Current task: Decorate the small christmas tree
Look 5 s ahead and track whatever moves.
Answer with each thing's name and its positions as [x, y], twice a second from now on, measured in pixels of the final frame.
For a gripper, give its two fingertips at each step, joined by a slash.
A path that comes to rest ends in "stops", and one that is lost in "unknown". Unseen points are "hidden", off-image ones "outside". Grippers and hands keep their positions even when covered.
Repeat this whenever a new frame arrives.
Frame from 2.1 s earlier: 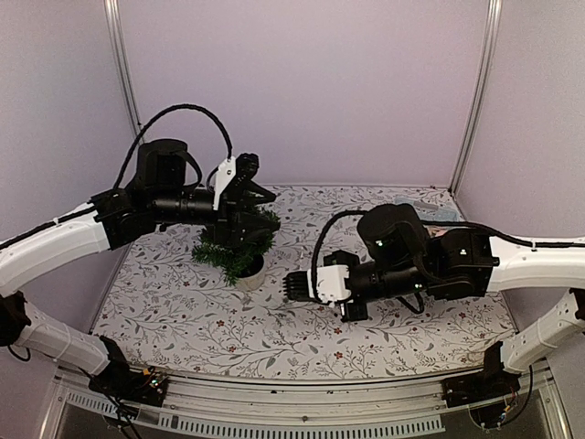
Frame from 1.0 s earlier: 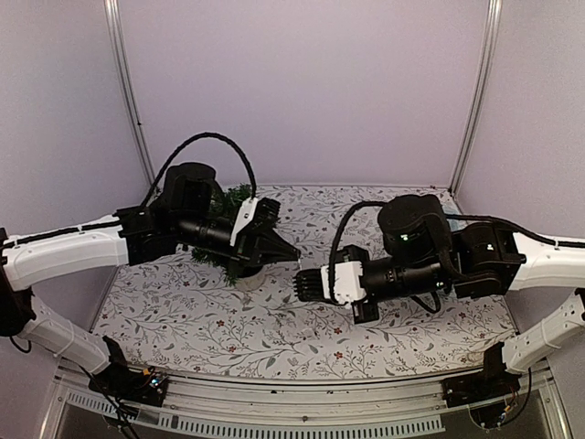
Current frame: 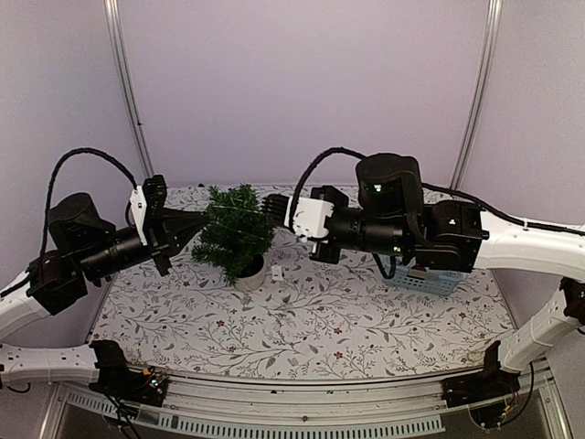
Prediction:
wire string lights with small battery box: [251, 234] [237, 225] [235, 222] [233, 218] [230, 213] [228, 209] [227, 207] [226, 205] [226, 203] [231, 205] [235, 208]
robot's left gripper: [210, 217]/[210, 217] [188, 226]/[188, 226] [188, 230]/[188, 230] [180, 216]/[180, 216] [179, 208]/[179, 208] [176, 202]/[176, 202] [177, 202]/[177, 202] [180, 196]/[180, 196] [187, 190]/[187, 190] [192, 198]/[192, 198] [194, 207]/[194, 207]
robot's right gripper: [277, 220]/[277, 220] [256, 200]/[256, 200] [249, 182]/[249, 182] [246, 174]/[246, 174] [245, 161]/[245, 161] [242, 154]/[242, 154] [251, 155]/[251, 155] [256, 148]/[256, 148] [267, 141]/[267, 140] [271, 151]/[271, 151] [267, 164]/[267, 164]

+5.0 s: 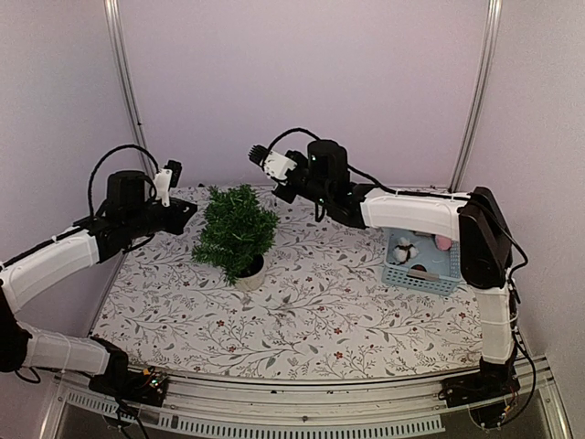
wire string lights with small battery box: [235, 209] [238, 216] [242, 224] [246, 231] [249, 234] [249, 234] [249, 234] [249, 234] [250, 235] [255, 238] [253, 243]
robot's left gripper: [194, 208]/[194, 208] [198, 215]/[198, 216] [201, 212]/[201, 212] [204, 217]/[204, 217] [205, 220]/[205, 220] [205, 220]/[205, 220] [205, 220]/[205, 220] [205, 220]/[205, 220] [205, 221]/[205, 221] [205, 222]/[205, 222] [200, 221]/[207, 222]
robot's right gripper: [267, 165]/[267, 165] [267, 181]/[267, 181] [270, 195]/[270, 195] [283, 217]/[286, 212] [292, 228]/[298, 218] [290, 246]/[296, 237] [286, 248]/[291, 240] [288, 257]/[291, 252] [293, 256]/[294, 254] [312, 260]/[313, 259] [304, 264]/[306, 262]

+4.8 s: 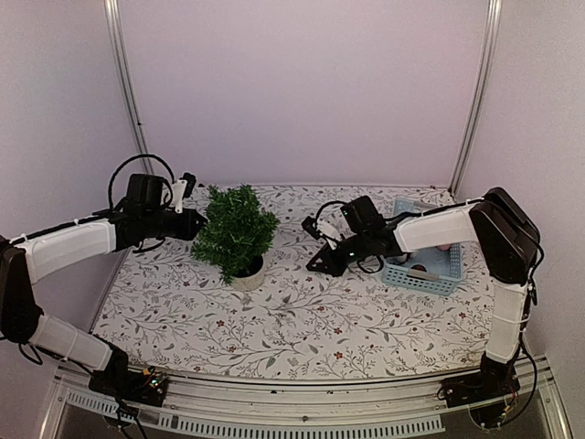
wire string lights with small battery box: [255, 241] [250, 249] [245, 248] stops
robot's left gripper: [204, 222]/[206, 223] [187, 215]/[202, 216] [173, 208]/[187, 210] [175, 216]/[189, 218] [176, 217]/[189, 218] [177, 217]/[190, 218] [177, 216]/[191, 218] [178, 218]/[191, 220] stops
robot's right gripper: [309, 266]/[311, 265] [295, 286]/[297, 284] [283, 285]/[285, 282] [263, 274]/[264, 272] [258, 277]/[259, 275] [256, 269]/[258, 268] [257, 261]/[259, 261] [264, 269]/[266, 269] [263, 259]/[266, 260] [260, 259]/[266, 260] [254, 258]/[264, 259]

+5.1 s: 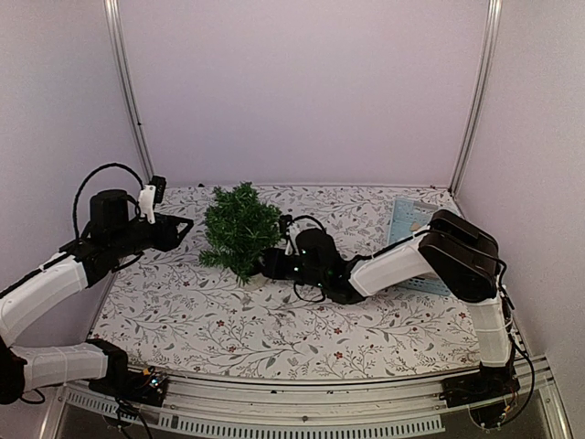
dark red bauble: hidden hidden hidden hidden [418, 272] [418, 272] [418, 272] [415, 272] [414, 264] [412, 244] [397, 234]
robot's left gripper: [179, 221]/[192, 223] [180, 221]/[193, 224] [180, 221]/[192, 223] [170, 219]/[184, 216] [168, 237]/[181, 231] [167, 239]/[179, 232] [167, 239]/[180, 232] [167, 238]/[180, 232] [168, 244]/[180, 237] [163, 236]/[174, 230] [161, 224]/[174, 220]
robot's right gripper: [252, 257]/[261, 258] [253, 263]/[261, 264] [262, 270]/[271, 271] [288, 260]/[301, 258] [381, 209]/[396, 211] [414, 235]/[429, 237] [410, 260]/[427, 261] [408, 270]/[421, 271] [407, 260]/[419, 261] [407, 236]/[418, 237] [404, 226]/[415, 227]

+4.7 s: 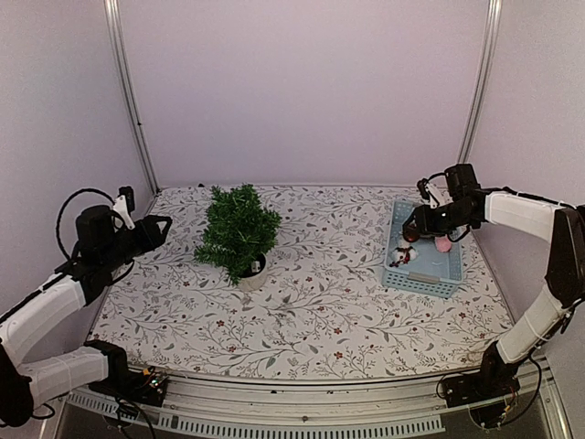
dark red bauble: [410, 234] [385, 234] [353, 233] [308, 237] [282, 243] [285, 237] [287, 232] [290, 229] [292, 227] [292, 231] [295, 239]
robot's left gripper: [158, 226]/[171, 220] [167, 220]/[181, 218] [183, 217]/[197, 220] [185, 216]/[199, 221] [185, 215]/[199, 219] stops
robot's right gripper: [405, 227]/[416, 228] [398, 219]/[408, 219] [346, 229]/[351, 225] [285, 232]/[287, 222] [275, 243]/[279, 233] [282, 237]/[287, 227] [281, 230]/[285, 221] [285, 230]/[290, 220] [286, 224]/[291, 215] [286, 228]/[291, 218] [289, 240]/[294, 230]

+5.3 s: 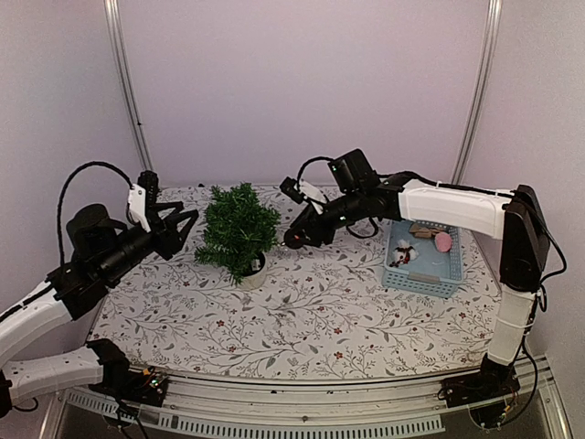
robot's left gripper: [184, 206]/[198, 214] [250, 251]/[261, 266] [269, 256]/[278, 264] [268, 258]/[275, 263] [272, 254]/[280, 258] [273, 253]/[278, 255] [273, 256]/[273, 256] [267, 258]/[267, 258] stops

